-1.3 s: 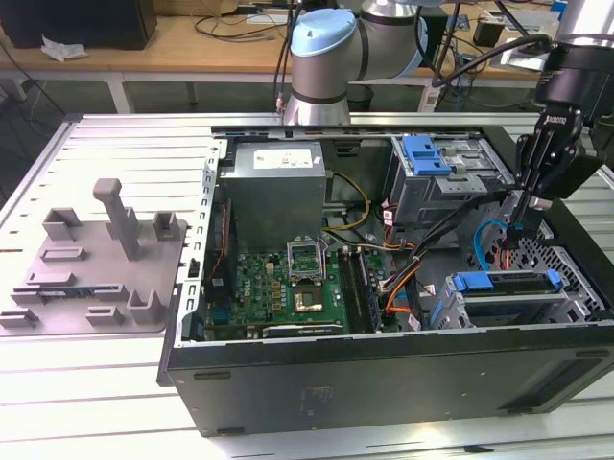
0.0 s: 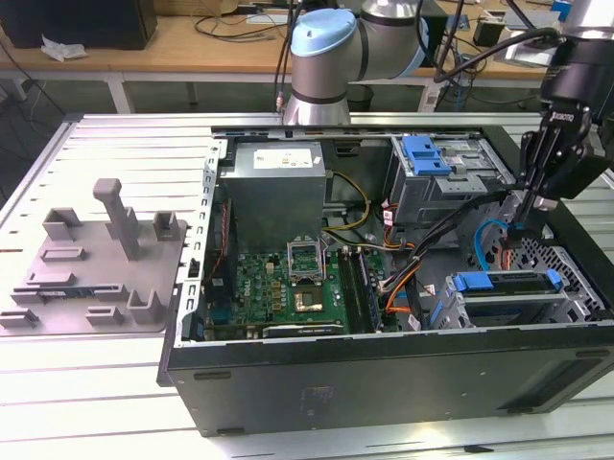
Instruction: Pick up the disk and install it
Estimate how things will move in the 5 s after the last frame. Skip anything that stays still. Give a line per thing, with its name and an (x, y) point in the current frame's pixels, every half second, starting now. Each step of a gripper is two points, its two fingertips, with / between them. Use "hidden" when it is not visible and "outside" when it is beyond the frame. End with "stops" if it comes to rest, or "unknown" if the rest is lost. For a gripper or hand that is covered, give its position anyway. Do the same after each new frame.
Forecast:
black SATA power connector: (517, 237) (518, 236) (519, 236) (520, 235) (522, 236) (524, 238) (527, 241) (530, 243) (527, 243) stops
gripper: (523, 227)/(525, 229) (524, 229)/(526, 231) (524, 230)/(526, 233) (525, 232)/(527, 234) (528, 234)/(530, 237) (531, 239)/(534, 242) (532, 239)/(534, 242) (530, 241)/(533, 244) (529, 243)/(532, 246) (527, 240)/(530, 244) (524, 238)/(526, 242)

